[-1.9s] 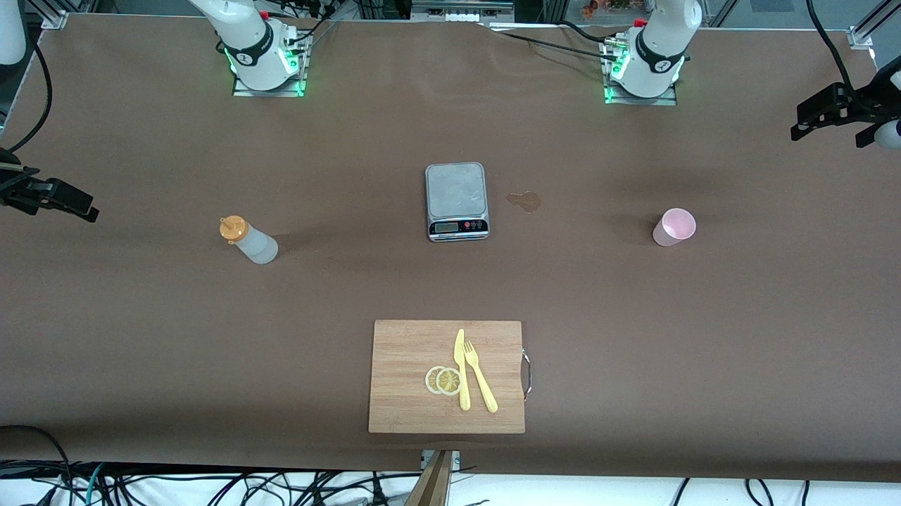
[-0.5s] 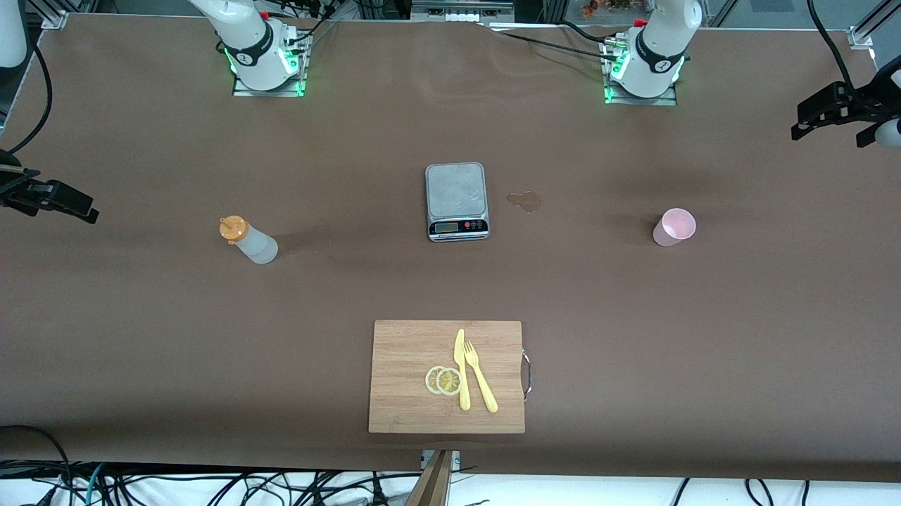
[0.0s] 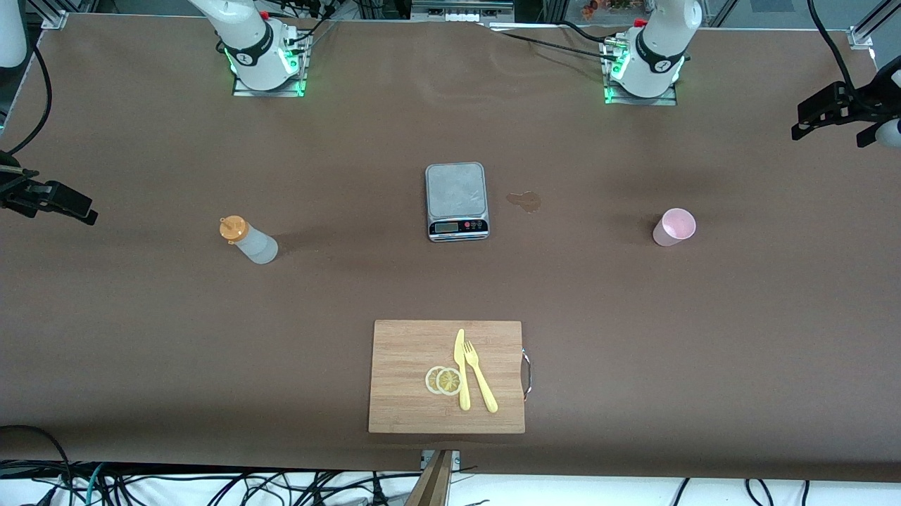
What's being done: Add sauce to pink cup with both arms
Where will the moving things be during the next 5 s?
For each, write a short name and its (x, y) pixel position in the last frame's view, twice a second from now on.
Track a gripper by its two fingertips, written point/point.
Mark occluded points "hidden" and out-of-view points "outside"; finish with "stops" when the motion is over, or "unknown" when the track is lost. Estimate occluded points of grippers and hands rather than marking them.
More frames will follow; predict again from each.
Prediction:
robot's left gripper: (796, 134)/(856, 141) (796, 134)/(856, 141) (796, 134)/(856, 141) (796, 134)/(856, 140) (795, 135)/(855, 141) (795, 142)/(854, 148) (792, 142)/(851, 149) (790, 151)/(847, 157) (762, 185)/(812, 190) (750, 192)/(797, 195) (709, 196)/(749, 199)

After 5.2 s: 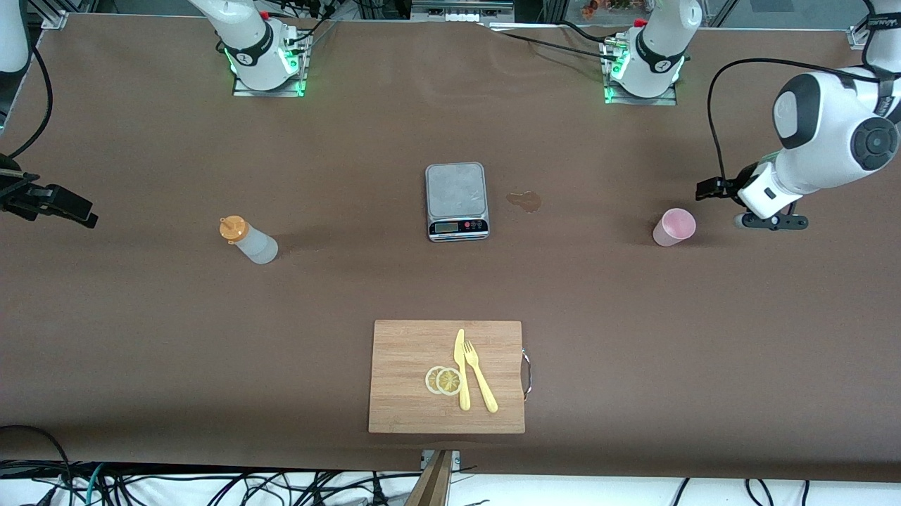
pink cup: (674, 226) (674, 226) (674, 226) (669, 225) (653, 222) (637, 219) (580, 208) (520, 195) (460, 183) stops
robot's left gripper: (698, 196)/(735, 198) (684, 206)/(719, 207) (681, 215)/(714, 215) (682, 220)/(700, 221) (686, 223)/(689, 223) (654, 219)/(656, 220) (561, 193)/(562, 193) (492, 170)/(494, 170) (467, 178)/(469, 178) (470, 183)/(473, 183) (454, 186)/(483, 184)
robot's right gripper: (37, 216)/(91, 223) (41, 218)/(95, 225) (56, 226)/(107, 233) (53, 226)/(105, 233) (58, 229)/(110, 231) (59, 234)/(113, 227) (66, 243)/(116, 220) (102, 249)/(136, 213) (131, 251)/(145, 211) (177, 246)/(177, 208) (214, 252)/(213, 215)

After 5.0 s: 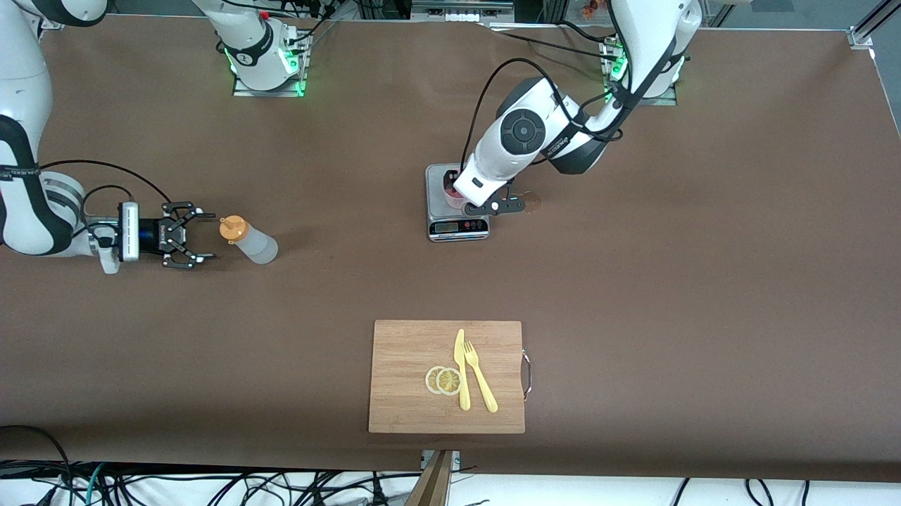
sauce bottle with orange cap: (249, 240) (249, 240) (251, 242) (253, 243) (253, 246) (247, 254) (258, 265) (288, 278) (326, 276) (338, 249) (360, 227)
robot's left gripper: (453, 186)/(485, 184) (488, 189)/(528, 183) (585, 178)/(628, 165) (694, 172)/(743, 159) (737, 165)/(789, 152) (742, 170)/(794, 158) (743, 171)/(795, 158) (761, 172)/(812, 157) (775, 172)/(826, 156) stops
robot's right gripper: (216, 254)/(216, 217) (242, 265)/(243, 228) (253, 265)/(253, 229) (259, 264)/(259, 229) (265, 257)/(265, 236) (260, 263)/(260, 247) (257, 272)/(258, 255) (291, 288)/(292, 270) (324, 287)/(326, 269) (331, 257)/(335, 239) (347, 235)/(353, 217)

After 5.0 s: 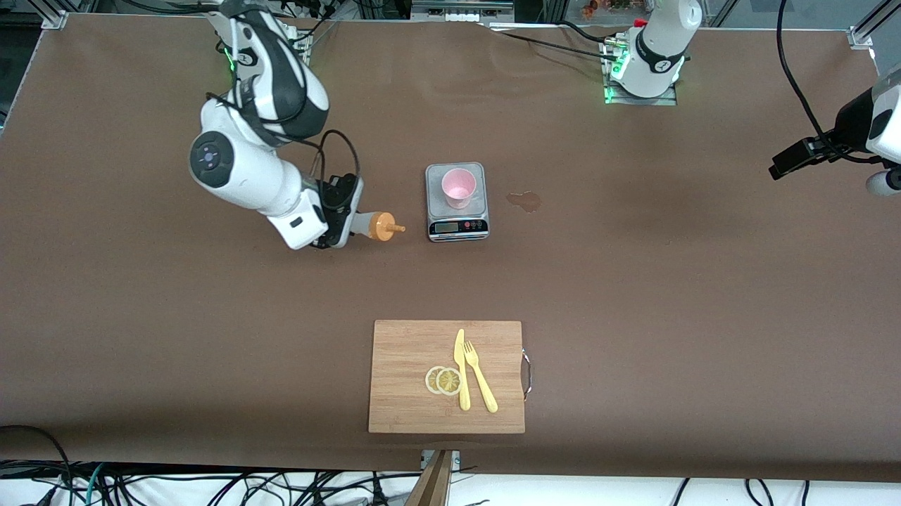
sauce bottle with orange cap: (362, 225) (369, 212) (377, 199) (384, 186) (387, 183) (390, 180) (392, 180) (394, 182) (391, 183) (393, 181) (396, 177)
robot's right gripper: (350, 233)/(356, 216) (368, 222)/(373, 204) (379, 210)/(383, 193) (374, 199)/(376, 182) (378, 190)/(379, 173) (380, 188)/(381, 173) (382, 189)/(382, 174) (384, 191)/(384, 177) (376, 191)/(376, 177) (381, 190)/(381, 176) (384, 189)/(385, 175)

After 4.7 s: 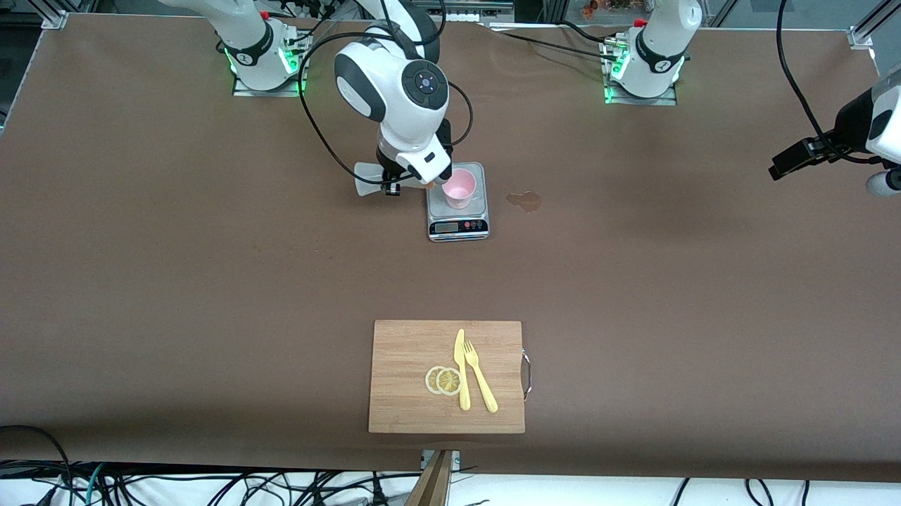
sauce bottle with orange cap: (397, 179) (396, 176) (394, 173) (393, 170) (395, 173) (395, 175) (395, 188) (387, 207) (375, 225) (356, 245) (324, 263)
robot's right gripper: (385, 188)/(385, 174) (379, 188)/(380, 173) (379, 180)/(380, 166) (378, 179)/(380, 164) (381, 182)/(382, 168) (380, 183)/(382, 169) (381, 198)/(383, 182) (386, 214)/(386, 195) (366, 241)/(365, 220) (344, 263)/(341, 243) (314, 285)/(311, 265)

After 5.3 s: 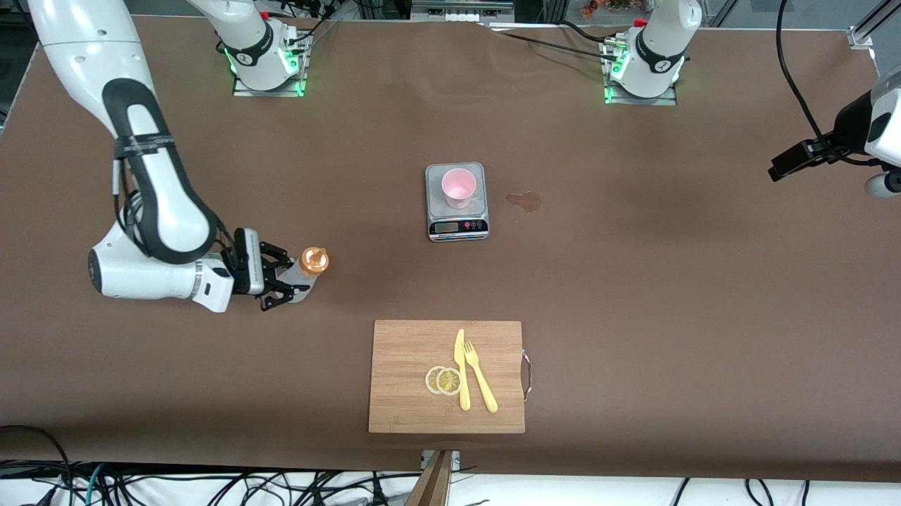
sauce bottle with orange cap: (304, 273) (283, 251) (262, 230) (251, 223) stops
robot's right gripper: (307, 287)/(304, 267) (295, 263)/(293, 245) (270, 236)/(269, 219) (259, 233)/(259, 214) (246, 246)/(248, 213) (198, 268)/(198, 231) (165, 279)/(167, 238) (157, 290)/(164, 246) (168, 288)/(187, 244) (178, 263)/(218, 234) (139, 233)/(187, 220)

